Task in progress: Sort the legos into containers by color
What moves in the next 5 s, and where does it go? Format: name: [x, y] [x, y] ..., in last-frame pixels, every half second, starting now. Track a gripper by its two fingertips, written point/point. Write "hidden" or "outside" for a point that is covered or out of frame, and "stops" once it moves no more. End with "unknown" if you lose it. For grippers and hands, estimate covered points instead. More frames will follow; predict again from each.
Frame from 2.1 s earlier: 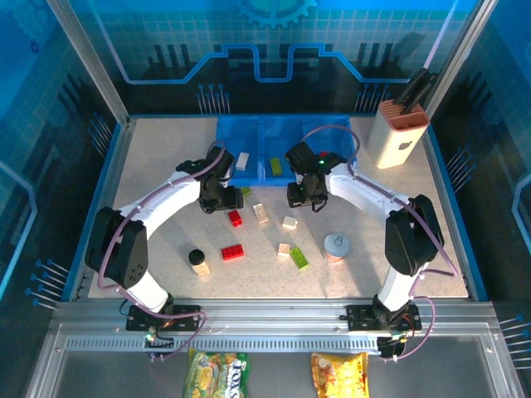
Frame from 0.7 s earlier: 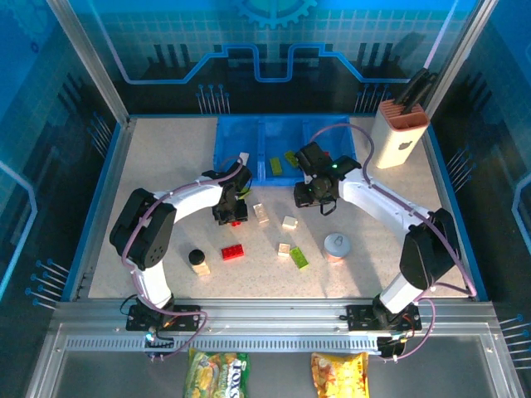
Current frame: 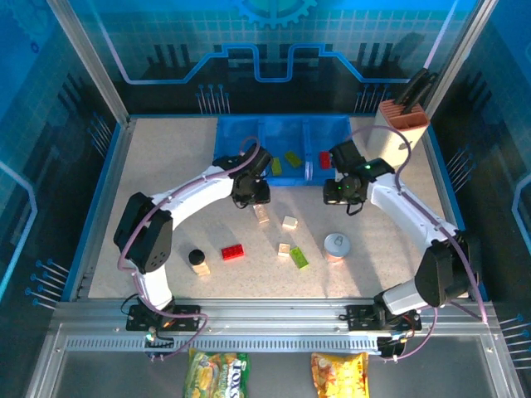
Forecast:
robot's left gripper: [255, 200]/[264, 200] [297, 173]/[305, 173] [328, 161]/[336, 161] [334, 159]/[343, 160] [333, 162]/[343, 162] [333, 159]/[344, 160] [325, 150]/[338, 151] [281, 184]/[293, 185] [248, 203]/[263, 202] [247, 212]/[265, 211] [252, 216]/[267, 215]
robot's right gripper: [329, 198]/[341, 198] [358, 198]/[370, 199] [365, 197]/[378, 199] [367, 197]/[379, 200] [368, 198]/[380, 201] [366, 199]/[378, 201] [350, 203]/[362, 204] [323, 211]/[335, 210] [297, 216]/[309, 215] stops

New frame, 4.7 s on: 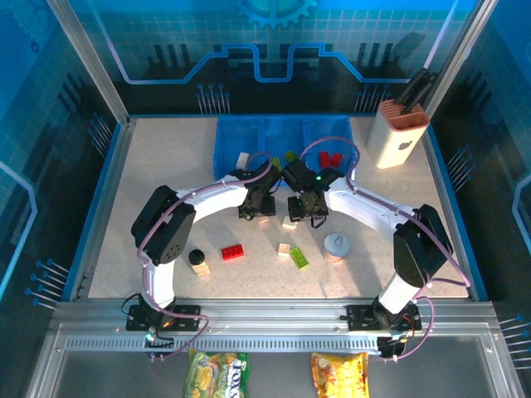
long white lego brick: [261, 213] [260, 213] [260, 213] hidden hidden hidden hidden hidden hidden [228, 157] hidden
robot's left gripper: [250, 213]/[267, 212] [253, 216]/[267, 215] [255, 217]/[266, 216] [255, 214]/[265, 214] [240, 195]/[250, 194] [236, 160]/[245, 160] [234, 148]/[243, 149] [229, 155]/[239, 157] [230, 153]/[242, 156] [225, 143]/[239, 144] [215, 165]/[229, 166]
robot's right gripper: [297, 216]/[308, 215] [297, 216]/[309, 215] [297, 215]/[309, 214] [298, 215]/[310, 214] [300, 215]/[312, 213] [303, 213]/[315, 212] [307, 216]/[319, 214] [308, 218]/[320, 217] [308, 216]/[320, 214] [305, 212]/[318, 210] [301, 213]/[313, 211]

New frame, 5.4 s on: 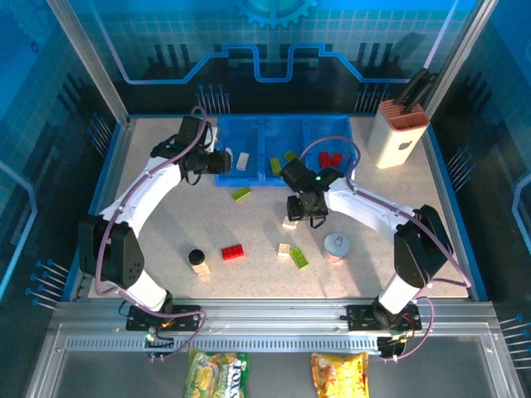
small white lego brick: [290, 223] [290, 223] [290, 223] [290, 223] hidden hidden hidden hidden [234, 173] stops
robot's left gripper: [212, 163]/[226, 164] [213, 160]/[227, 160] [213, 159]/[227, 159] [213, 159]/[227, 159] [204, 155]/[218, 154] [196, 152]/[210, 150] [195, 152]/[209, 150] [194, 152]/[208, 150] [194, 152]/[208, 150] [196, 153]/[210, 151] [198, 155]/[211, 153]
robot's right gripper: [295, 215]/[310, 214] [282, 220]/[299, 220] [281, 224]/[299, 225] [281, 224]/[295, 225] [266, 210]/[278, 210] [239, 193]/[252, 192] [228, 178]/[240, 177] [226, 175]/[239, 174] [226, 171]/[240, 168] [232, 184]/[244, 176] [246, 225]/[250, 211]

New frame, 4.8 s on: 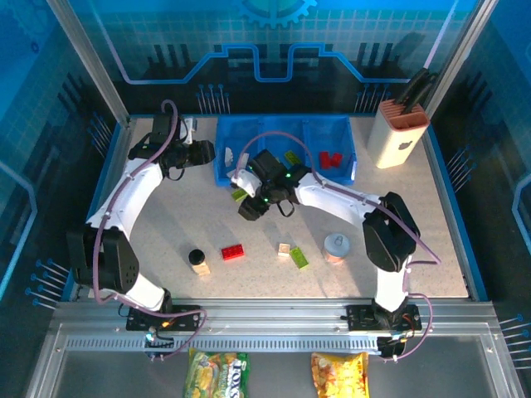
long red lego brick: [232, 252] [232, 252] [232, 253] [232, 253] [234, 249] [239, 238] [263, 214] [290, 189] [317, 166] [322, 162] [322, 162]
robot's left gripper: [198, 155]/[211, 152] [198, 155]/[211, 153] [198, 155]/[211, 153] [198, 156]/[211, 153] [198, 156]/[211, 154] [200, 156]/[213, 154] [214, 155]/[227, 152] [233, 175]/[247, 173] [239, 184]/[253, 183] [244, 187]/[258, 186] [246, 195]/[260, 194]
robot's right gripper: [243, 213]/[251, 201] [242, 248]/[239, 231] [235, 258]/[230, 241] [238, 260]/[235, 248] [239, 254]/[237, 246] [244, 245]/[244, 236] [258, 229]/[260, 221] [298, 192]/[305, 188] [315, 174]/[323, 172] [322, 165]/[329, 165] [317, 163]/[324, 163]

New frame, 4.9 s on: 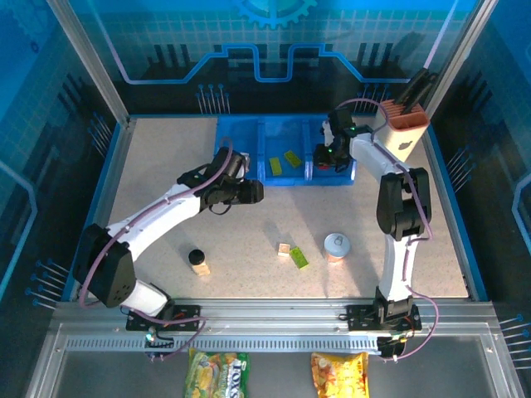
small white lego brick: [284, 250] [284, 250] [284, 250] [284, 250] [284, 250] [283, 250] [281, 249] [270, 233] [257, 209] [251, 186] [246, 164]
robot's left gripper: [246, 194]/[260, 193] [248, 199]/[262, 198] [249, 203]/[264, 203] [259, 217]/[274, 219] [274, 238]/[290, 241] [275, 245]/[290, 248] [274, 247]/[285, 249] [272, 240]/[281, 242] [249, 203]/[258, 203] [240, 164]/[248, 163] [244, 163]/[252, 161]
robot's right gripper: [317, 163]/[324, 163] [316, 165]/[324, 165] [316, 160]/[327, 161] [318, 161]/[331, 161] [325, 182]/[338, 182] [329, 187]/[343, 186] [329, 188]/[343, 187] [326, 192]/[340, 190] [326, 205]/[339, 203] [327, 210]/[341, 208] [327, 215]/[341, 213]

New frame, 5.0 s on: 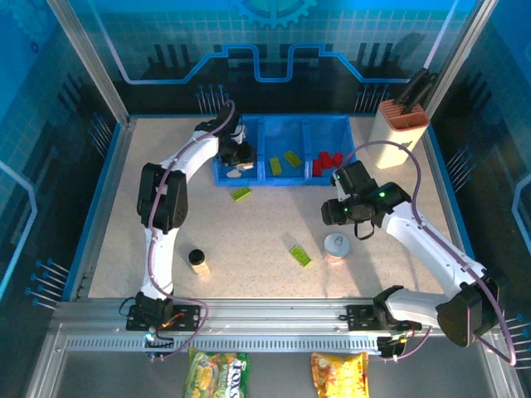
green lego brick: [300, 256] [300, 256] [300, 256] [300, 256] [300, 256] [300, 257] [300, 255] [297, 237] [292, 214] [288, 191] [284, 167]
robot's left gripper: [244, 163]/[253, 161] [242, 167]/[253, 165] [237, 158]/[249, 155] [223, 174]/[236, 172] [204, 184]/[217, 183] [204, 180]/[217, 178] [203, 178]/[217, 176] [203, 175]/[216, 174] [203, 174]/[217, 173] [205, 175]/[220, 174] [209, 181]/[224, 180]
robot's right gripper: [327, 215]/[342, 213] [327, 219]/[341, 216] [316, 226]/[330, 222] [300, 245]/[313, 238] [293, 259]/[306, 251] [294, 261]/[304, 255] [297, 258]/[304, 254] [292, 243]/[300, 239] [287, 187]/[295, 185] [275, 162]/[282, 160] [279, 170]/[286, 168]

